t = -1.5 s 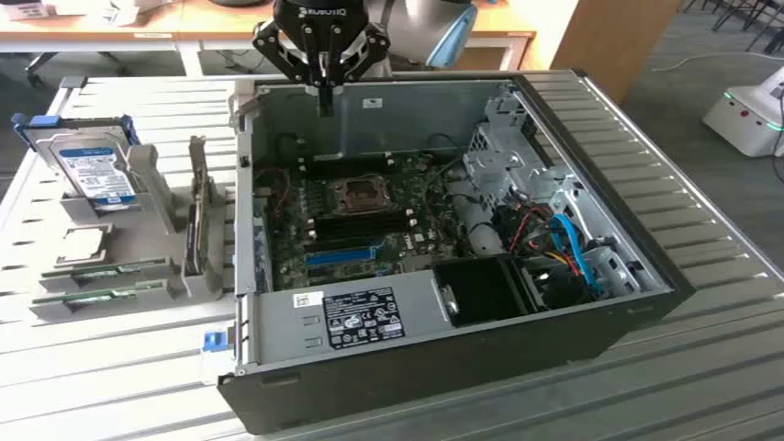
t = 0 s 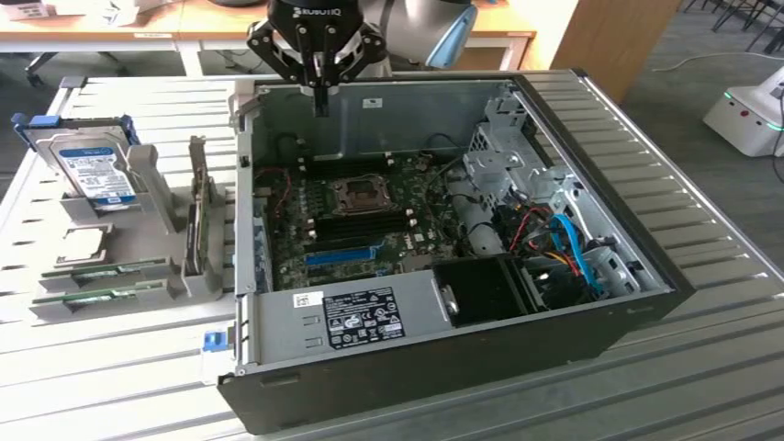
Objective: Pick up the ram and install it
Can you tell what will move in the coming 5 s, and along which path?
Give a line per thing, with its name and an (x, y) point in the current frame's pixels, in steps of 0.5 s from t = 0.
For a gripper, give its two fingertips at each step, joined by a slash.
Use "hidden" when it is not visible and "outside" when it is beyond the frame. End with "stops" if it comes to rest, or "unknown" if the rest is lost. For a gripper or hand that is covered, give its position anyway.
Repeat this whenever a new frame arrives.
black Robotiq gripper: (318, 115)/(326, 115) (311, 115)/(318, 115) (303, 116)/(310, 116) (295, 116)/(303, 116) (288, 117)/(295, 117) (281, 117)/(288, 117) (274, 118)/(281, 118) (267, 118)/(274, 118) (260, 119)/(267, 119) (254, 119)/(261, 119) (248, 119)/(255, 119)

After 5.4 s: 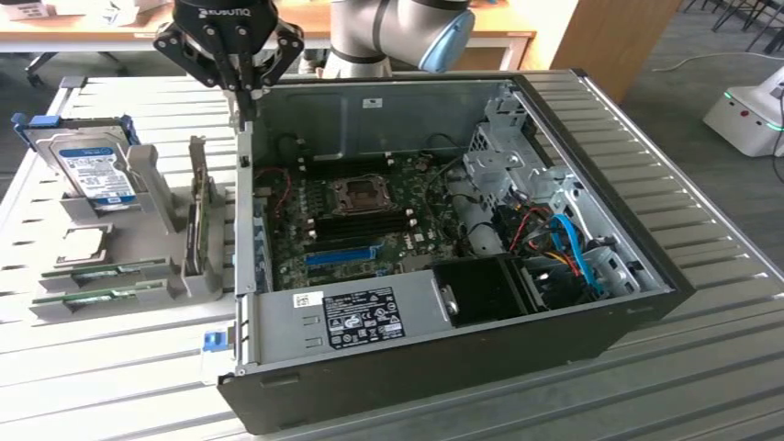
black Robotiq gripper: (244, 120)/(251, 120) (239, 120)/(246, 120) (233, 120)/(240, 120) (227, 121)/(235, 121) (222, 121)/(229, 121) (215, 121)/(222, 121) (208, 122)/(216, 122) (201, 123)/(208, 123) (193, 123)/(200, 123) (185, 124)/(193, 124) (177, 124)/(185, 124)

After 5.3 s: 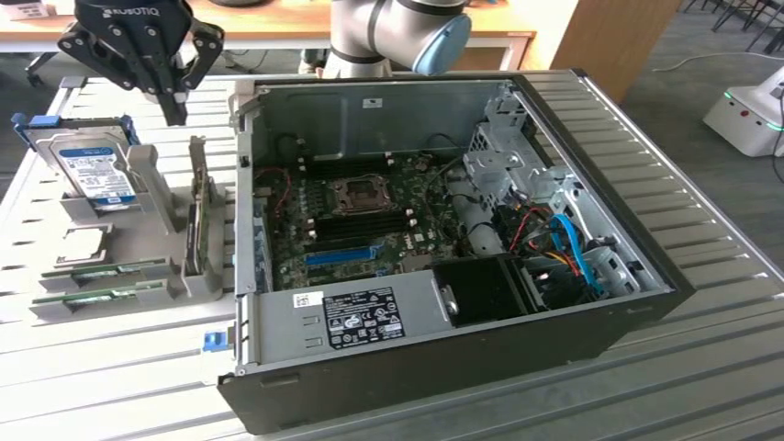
black Robotiq gripper: (173, 124)/(180, 124) (164, 125)/(172, 125) (155, 125)/(164, 125) (146, 126)/(154, 126) (137, 127)/(145, 127) (127, 127)/(136, 127) (118, 127)/(126, 127) (108, 128)/(117, 128) (97, 129)/(106, 129) (86, 130)/(94, 129) (74, 130)/(82, 130)

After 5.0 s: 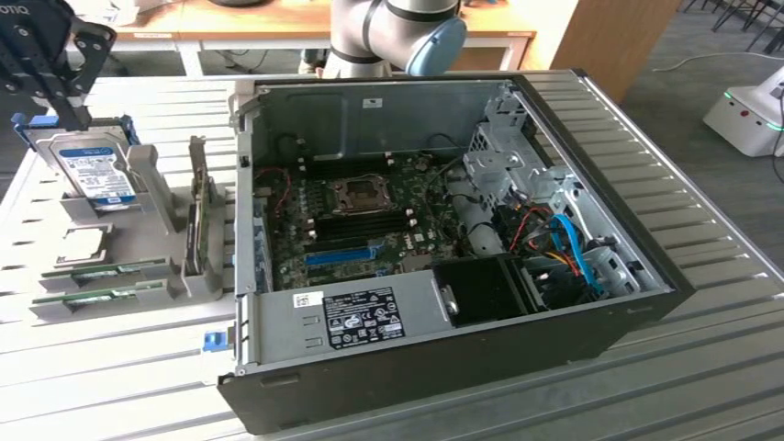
black Robotiq gripper: (74, 130)/(82, 130) (61, 131)/(70, 131) (49, 132)/(57, 132) (36, 132)/(44, 132) (31, 132)/(40, 132) stops

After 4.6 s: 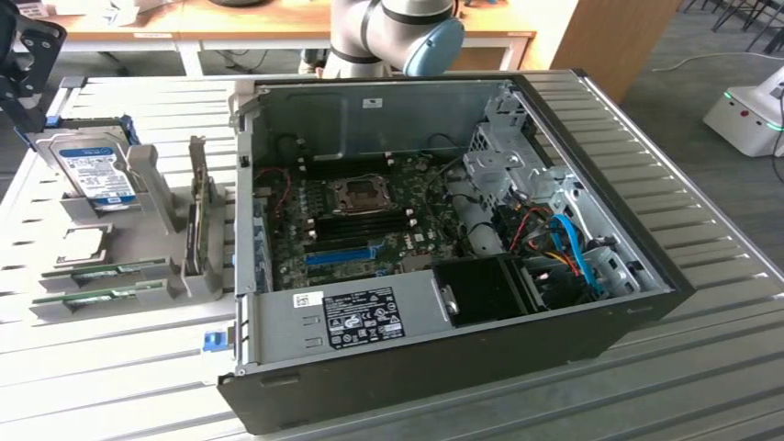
black Robotiq gripper: (29, 132)/(38, 132) (28, 135)/(36, 134) (26, 137)/(35, 136) (24, 141)/(32, 139) (21, 144)/(30, 143) (18, 148)/(27, 147) (16, 152)/(24, 150) (13, 155)/(22, 154) stops

